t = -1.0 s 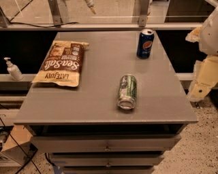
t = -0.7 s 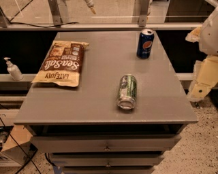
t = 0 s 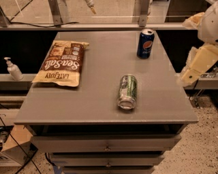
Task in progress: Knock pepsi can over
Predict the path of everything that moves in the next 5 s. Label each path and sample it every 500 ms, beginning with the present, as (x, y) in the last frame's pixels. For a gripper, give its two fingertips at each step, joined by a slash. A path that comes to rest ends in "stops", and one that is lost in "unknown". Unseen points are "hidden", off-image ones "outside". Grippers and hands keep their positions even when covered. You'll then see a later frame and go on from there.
robot gripper with yellow fingers: (180, 83)/(183, 24) (174, 75)/(181, 22) (169, 69)/(182, 21) (157, 56)/(175, 16) (145, 46)/(167, 15) (143, 46)/(164, 15) (138, 45)/(158, 18) (136, 45)/(153, 24) (135, 48)/(149, 29) (133, 49)/(143, 35) (133, 48)/(137, 39)

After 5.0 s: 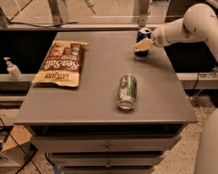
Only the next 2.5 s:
blue Pepsi can: (143, 42) (139, 41) (134, 42) (131, 47) (131, 54) (131, 58)
robot gripper with yellow fingers: (133, 48)/(137, 39) (129, 45)/(133, 37) (126, 48)/(129, 39) (125, 55)/(127, 46) (126, 64)/(128, 54) (126, 68)/(128, 58)

